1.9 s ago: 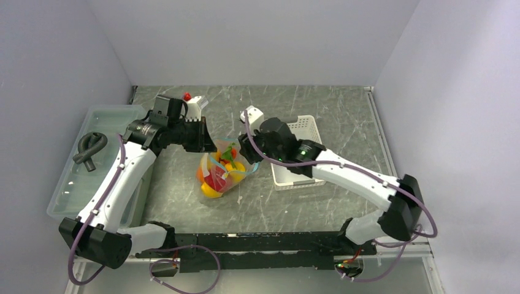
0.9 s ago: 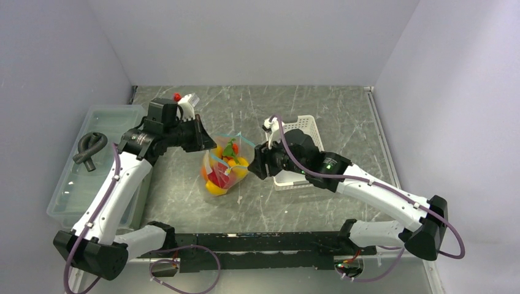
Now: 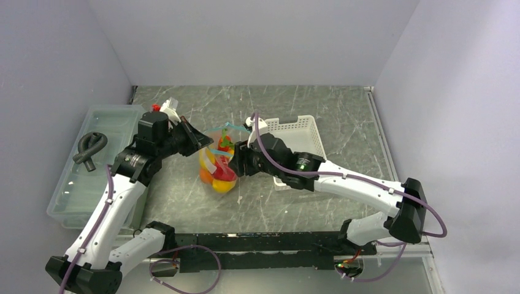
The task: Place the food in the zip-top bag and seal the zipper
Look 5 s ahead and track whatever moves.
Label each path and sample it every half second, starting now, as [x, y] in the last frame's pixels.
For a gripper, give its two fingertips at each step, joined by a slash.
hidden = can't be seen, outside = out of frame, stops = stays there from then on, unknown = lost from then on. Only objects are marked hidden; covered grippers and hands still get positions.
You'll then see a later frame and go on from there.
clear zip-top bag of toy food: [221, 158] [219, 158] [220, 157] [226, 161] [231, 167] [235, 171] [237, 173] [237, 176] [238, 180] [239, 182] [239, 189]
robot's left gripper: [212, 140]/[212, 140] [212, 139]/[212, 139] [211, 139]/[211, 139] [200, 144]/[205, 142] [192, 141]/[201, 139] [213, 146]/[217, 145] [227, 159]/[229, 159] [229, 172]/[229, 172] [232, 172]/[233, 172] [236, 150]/[241, 151] [229, 140]/[241, 149]
robot's right gripper: [229, 164]/[240, 159] [228, 159]/[235, 157] [230, 155]/[231, 155] [234, 154]/[234, 153] [244, 167]/[244, 167] [251, 171]/[251, 170] [251, 172]/[251, 171] [253, 172]/[253, 171] [253, 172]/[253, 171] [257, 176]/[257, 176] [254, 181]/[254, 180]

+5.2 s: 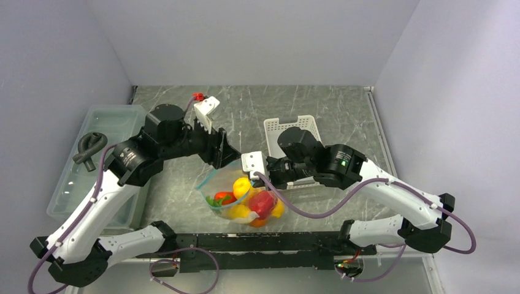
clear zip-top bag of toy food: [239, 194] [237, 204] [234, 204] [228, 200] [224, 198] [227, 201] [225, 205] [225, 212] [224, 215] stops
robot's left gripper: [229, 142]/[241, 154] [243, 160]/[247, 178] [245, 173]/[245, 191] [243, 174]/[243, 191] [235, 175]/[239, 187] [234, 179]/[235, 182] [235, 186]/[235, 186] [235, 193]/[235, 193] [233, 199]/[233, 199] stops
robot's right gripper: [253, 184]/[253, 183] [249, 190]/[249, 189] [246, 182]/[245, 182] [238, 170]/[238, 169] [241, 170]/[241, 170] [242, 171]/[242, 170] [245, 174]/[246, 171] [261, 188]/[262, 164] [252, 198]/[250, 173] [242, 198]/[240, 183] [241, 194]/[240, 193]

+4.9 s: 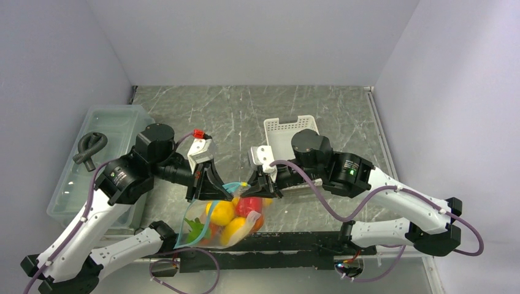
clear zip-top bag of toy food: [223, 216] [226, 216] [230, 217] [234, 217] [232, 215] [232, 214] [233, 210] [239, 209] stops
robot's left gripper: [232, 198]/[232, 198] [234, 192]/[232, 199] [235, 179]/[234, 194] [238, 176]/[237, 189] [238, 180]/[238, 187] [237, 184]/[237, 184] [236, 183]/[236, 183] [236, 181]/[236, 181] [238, 176]/[238, 184] [236, 175]/[236, 186] [234, 173]/[234, 184]

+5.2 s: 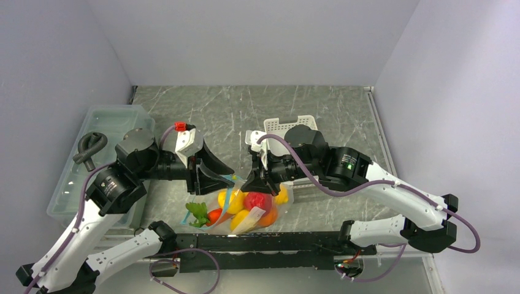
clear zip-top bag of toy food: [238, 208] [238, 208] [236, 208] [232, 207] [229, 207] [229, 208] [229, 209] [236, 204] [243, 199] [249, 195] [239, 200]
robot's left gripper: [234, 172]/[235, 183] [236, 170]/[237, 179] [237, 177]/[237, 178] [236, 179]/[236, 180] [236, 180]/[236, 182] [236, 181]/[236, 183] [236, 181]/[236, 183] [238, 178]/[238, 179] [238, 177]/[238, 178] [234, 178]/[234, 180] [231, 183]/[232, 184]
robot's right gripper: [242, 188]/[242, 188] [241, 189]/[241, 188] [241, 189]/[241, 189] [241, 189]/[241, 187] [241, 194]/[241, 184] [234, 195]/[235, 185] [234, 190]/[234, 190] [241, 182]/[241, 182] [252, 173]/[252, 173] [261, 169]/[261, 169] [261, 174]/[261, 171]

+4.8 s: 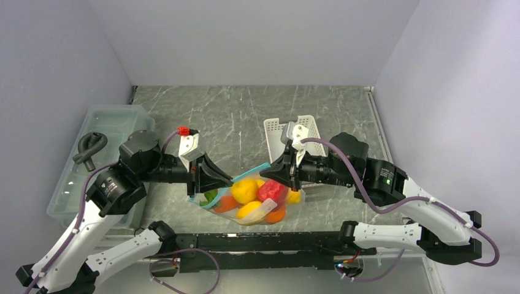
clear zip-top bag of toy food: [248, 197] [219, 208] [229, 206] [229, 207] [227, 207] [231, 208] [234, 208] [235, 208] stops
robot's left gripper: [232, 181]/[232, 182] [232, 185]/[232, 187] [235, 188]/[235, 189] [236, 188]/[236, 189] [236, 187]/[236, 188] [221, 164]/[225, 174] [216, 175]/[216, 175] [209, 192]/[209, 192] [218, 199]/[218, 199] [227, 207]/[227, 207] [225, 184]/[225, 184]
robot's right gripper: [261, 171]/[261, 170] [256, 186]/[258, 172] [248, 195]/[247, 175] [241, 198]/[240, 180] [238, 191]/[238, 191] [242, 194]/[242, 194] stops

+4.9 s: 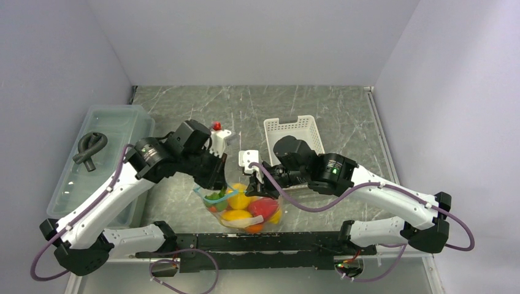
clear zip-top bag of toy food: [240, 208] [238, 208] [238, 209] [239, 210] [239, 210] [244, 209] [242, 208] [240, 211] [238, 217] [233, 217] [232, 215]
robot's left gripper: [226, 188]/[226, 188] [211, 173]/[211, 173] [210, 199]/[210, 199] [220, 203]/[220, 203] [228, 208]/[228, 208] [233, 207]/[233, 207] [232, 179]/[235, 183] [228, 172]/[233, 184] [238, 183]/[239, 202] [242, 191]/[242, 201] [240, 196]/[240, 197]

